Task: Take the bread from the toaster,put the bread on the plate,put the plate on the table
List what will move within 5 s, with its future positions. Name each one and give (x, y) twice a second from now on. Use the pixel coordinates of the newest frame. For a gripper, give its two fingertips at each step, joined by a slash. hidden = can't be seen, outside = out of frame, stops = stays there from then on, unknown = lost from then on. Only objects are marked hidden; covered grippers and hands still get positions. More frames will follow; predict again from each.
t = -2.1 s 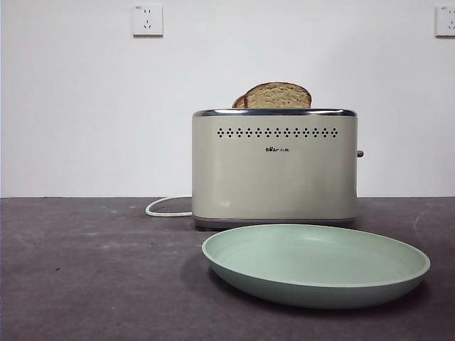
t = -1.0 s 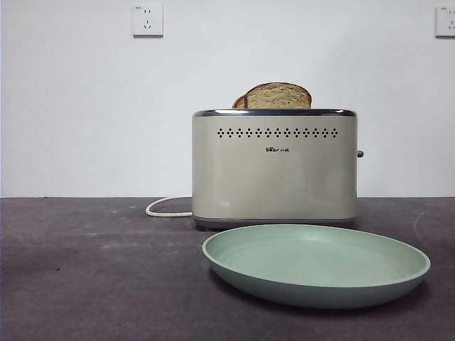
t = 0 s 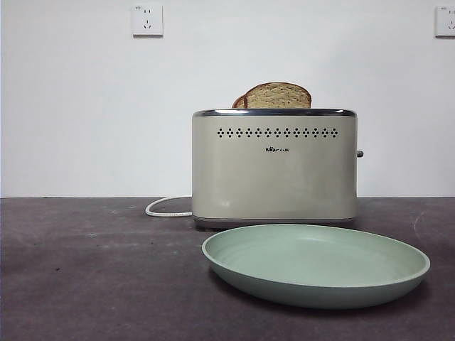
slice of bread: (279, 121) (279, 121) (279, 121) (279, 121) (279, 121) (279, 121) (279, 117) (283, 101) (282, 38) (245, 2) (205, 4)
left gripper: outside outside (152, 7)/(183, 0) (218, 48)/(251, 30) (244, 84)/(277, 76) (251, 98)/(276, 95) (259, 93)/(264, 93) (263, 74)/(268, 74) (256, 0)/(261, 0) outside outside
right gripper: outside outside outside outside outside outside outside outside outside (403, 79)/(454, 103) (391, 143)/(445, 169)

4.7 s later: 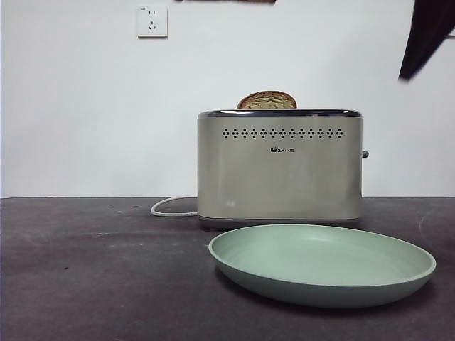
slice of bread: (227, 0) (191, 7) (192, 69) (199, 87) (237, 58) (249, 76) (245, 106) (238, 138) (226, 202) (237, 254) (240, 254)
pale green plate: (322, 265) (322, 265) (322, 265) (320, 265) (302, 214) (265, 155) (241, 126) (236, 150) (227, 208) (238, 259) (241, 260)
left gripper: outside outside (172, 4)/(178, 4) (178, 1)/(184, 2) outside outside (180, 76)/(212, 45) (159, 91)/(215, 26) outside outside outside
right gripper: (403, 79)/(454, 103) (383, 183)/(439, 209) (385, 215)/(424, 232) (389, 246)/(404, 253) (374, 210)/(380, 213) (347, 150)/(352, 154) (331, 120)/(337, 123) (324, 144)/(330, 147) (310, 199)/(316, 202) (319, 250)/(325, 252) (309, 216)/(344, 232)

